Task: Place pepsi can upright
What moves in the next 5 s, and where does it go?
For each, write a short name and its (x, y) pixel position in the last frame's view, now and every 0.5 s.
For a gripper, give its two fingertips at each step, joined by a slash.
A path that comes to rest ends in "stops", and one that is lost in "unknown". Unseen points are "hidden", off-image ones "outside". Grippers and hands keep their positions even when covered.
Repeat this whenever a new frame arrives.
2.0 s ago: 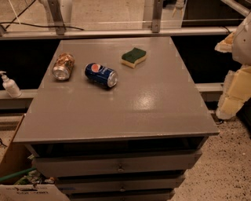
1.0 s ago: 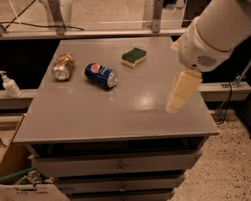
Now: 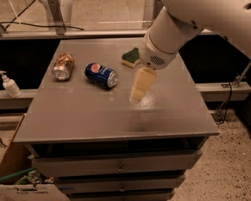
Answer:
robot gripper with yellow fingers: (135, 101)/(140, 50) (132, 100)/(138, 50) (129, 99)/(136, 50) (113, 96)/(123, 50) (98, 93)/(109, 49) (85, 90)/(99, 48) (80, 87)/(94, 47) (82, 91)/(96, 50) (85, 92)/(99, 53) (87, 92)/(102, 56) (87, 91)/(103, 60)

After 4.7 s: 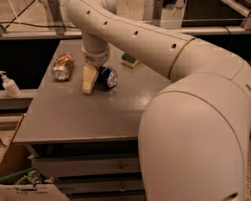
blue pepsi can: (101, 75) (101, 76) (100, 76) (101, 72) (99, 66) (97, 60) (96, 55) (99, 52) (100, 52) (102, 54) (105, 60)
robot gripper with yellow fingers: (87, 92)/(103, 57) (88, 90)/(102, 62) (88, 86)/(99, 68) (89, 79)/(99, 64) (86, 72)/(96, 58) (84, 65)/(92, 52) (82, 59)/(89, 47) (86, 56)/(92, 42) (87, 55)/(93, 41) (89, 56)/(96, 42) (93, 60)/(99, 47)

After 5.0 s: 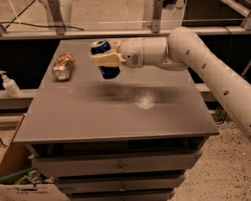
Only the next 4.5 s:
blue pepsi can: (105, 60) (108, 63) (110, 67) (113, 72) (115, 75) (115, 77) (115, 79) stops
robot gripper with yellow fingers: (93, 60)/(99, 47) (95, 64)/(102, 51) (98, 68)/(105, 55) (102, 72)/(109, 60) (103, 75)/(110, 63) (103, 78)/(110, 64) (103, 80)/(110, 66) (102, 82)/(110, 66) (104, 94)/(113, 63) (120, 99)/(126, 60)

